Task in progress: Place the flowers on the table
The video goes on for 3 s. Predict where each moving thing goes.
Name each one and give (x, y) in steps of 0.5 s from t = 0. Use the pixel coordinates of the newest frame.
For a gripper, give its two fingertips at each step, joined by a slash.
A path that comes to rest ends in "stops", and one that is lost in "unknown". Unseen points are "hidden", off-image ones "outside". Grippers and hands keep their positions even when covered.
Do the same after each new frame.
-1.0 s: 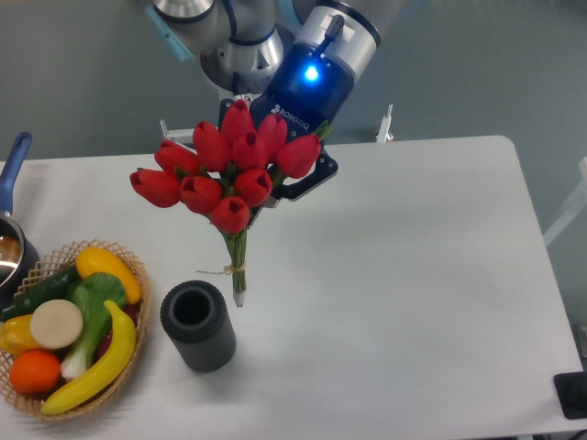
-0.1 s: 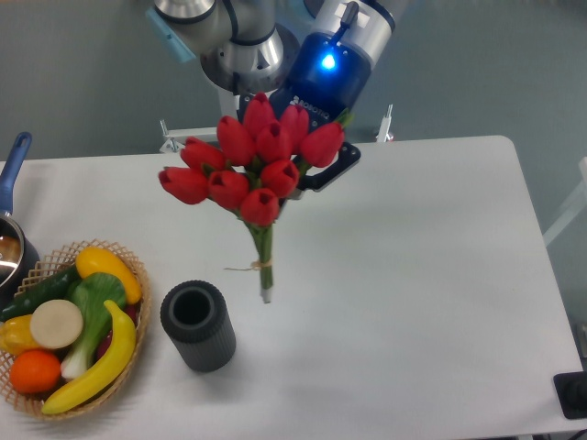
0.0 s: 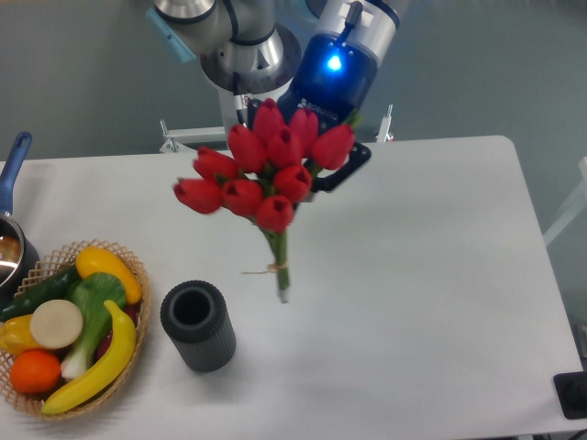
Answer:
red tulip bouquet: (268, 181) (311, 202) (349, 209) (359, 223) (359, 236) (358, 250) (367, 272)
gripper: (287, 219)/(256, 205) (341, 227)/(311, 221) (380, 210)/(353, 206) (391, 210)/(368, 205) (385, 226)/(363, 220) (382, 240)/(361, 234) (396, 249)/(350, 234)

